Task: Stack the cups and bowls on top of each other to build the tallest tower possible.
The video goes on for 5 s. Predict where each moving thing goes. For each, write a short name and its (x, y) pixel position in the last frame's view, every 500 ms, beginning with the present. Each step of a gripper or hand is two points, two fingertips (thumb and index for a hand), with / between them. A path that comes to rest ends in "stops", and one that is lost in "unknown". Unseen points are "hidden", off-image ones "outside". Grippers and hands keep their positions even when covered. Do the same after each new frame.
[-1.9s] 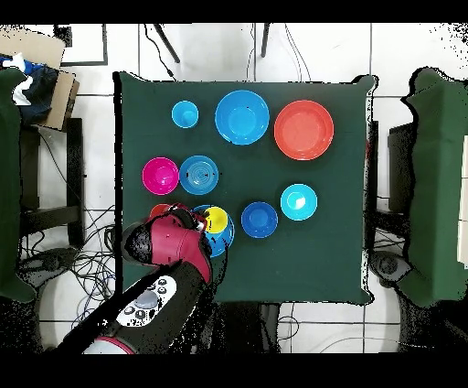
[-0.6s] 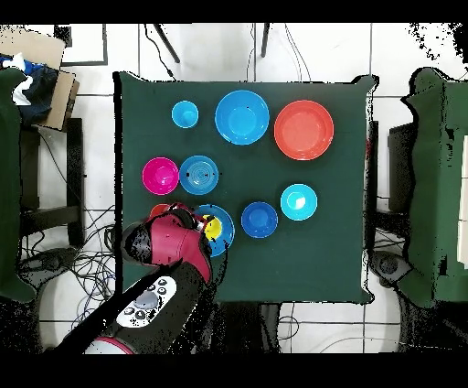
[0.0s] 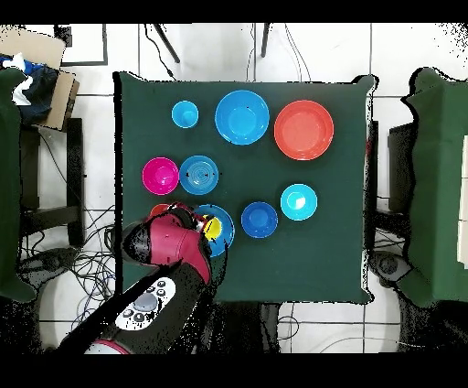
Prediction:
gripper: (199, 205)/(211, 212) (190, 198)/(202, 205) (187, 194)/(200, 202) (185, 192)/(198, 201) (189, 199)/(201, 208) (190, 188)/(203, 197) (194, 173)/(207, 183) (214, 159)/(227, 170) (229, 155)/(241, 167) (235, 152)/(246, 164) (247, 148)/(257, 160)

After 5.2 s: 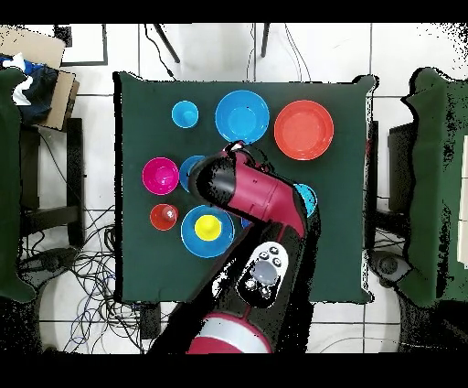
human hand: outside outside outside (364, 50)/(369, 59) outside outside outside (346, 70)/(351, 78) outside outside outside
gripper: (253, 148)/(264, 159) (257, 147)/(268, 158) (244, 146)/(255, 156) (243, 146)/(254, 156) (245, 149)/(256, 159) (245, 145)/(256, 154) (245, 140)/(256, 149) (243, 138)/(254, 147) (243, 135)/(254, 144) (243, 132)/(254, 141) (245, 129)/(256, 138)

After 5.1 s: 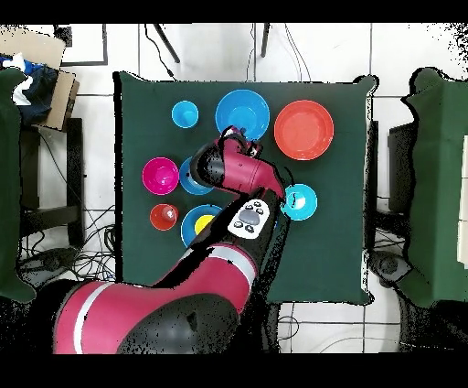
gripper: (246, 129)/(257, 138) (248, 125)/(259, 134) (248, 126)/(259, 134) (248, 125)/(258, 134) (249, 134)/(260, 143) (250, 142)/(261, 151) (244, 144)/(255, 152) (236, 143)/(246, 152) (242, 138)/(253, 147) (248, 136)/(259, 145) (249, 142)/(260, 151)

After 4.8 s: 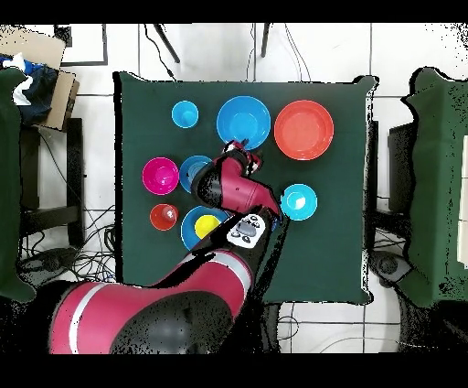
large blue bowl: (244, 123) (244, 124) (244, 124) (244, 124) (244, 124) (244, 124) (244, 125) (241, 126) (238, 126) (232, 131) (222, 148)
gripper: (249, 139)/(260, 148) (249, 143)/(260, 152) (249, 143)/(260, 151) (249, 143)/(260, 151) (249, 143)/(260, 151) (249, 143)/(260, 152) (249, 143)/(260, 152) (254, 144)/(255, 145) (255, 142)/(255, 142) (250, 145)/(250, 145) (241, 163)/(241, 163)

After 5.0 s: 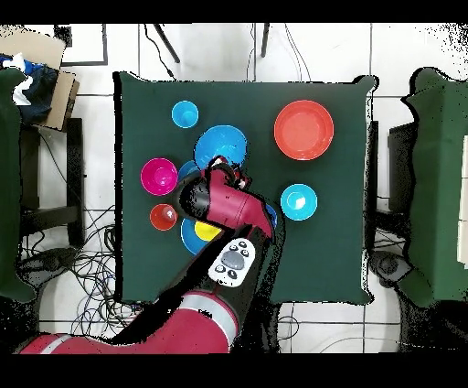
large blue bowl: (221, 150) (221, 156) (224, 160) (221, 164) (216, 165) (221, 164) (222, 172) (218, 179) (215, 182) (206, 188) (197, 190)
gripper: (241, 164)/(241, 164) (242, 168)/(242, 168) (245, 173)/(245, 173) (243, 177)/(243, 177) (239, 179)/(239, 179) (246, 176)/(246, 176) (245, 186)/(245, 186) (242, 193)/(242, 193) (239, 196)/(239, 196) (230, 203)/(230, 203) (222, 205)/(222, 205)

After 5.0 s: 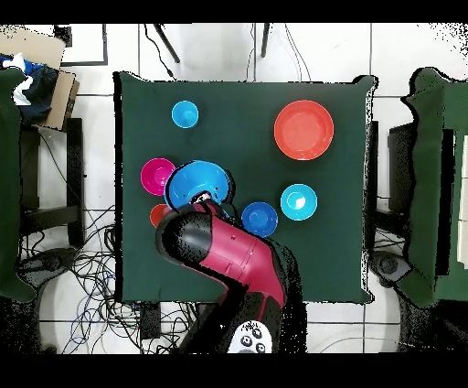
large blue bowl: (197, 190) (195, 194) (193, 201) (194, 206) (203, 211) (206, 214) (202, 214) (200, 215) (205, 213) (209, 209) (210, 210)
gripper: (222, 205)/(222, 205) (219, 208)/(219, 208) (218, 215)/(218, 215) (218, 221)/(218, 221) (226, 227)/(226, 227) (229, 228)/(229, 228) (225, 228)/(225, 228) (224, 228)/(224, 228) (226, 226)/(226, 226) (231, 221)/(231, 221) (231, 222)/(231, 222)

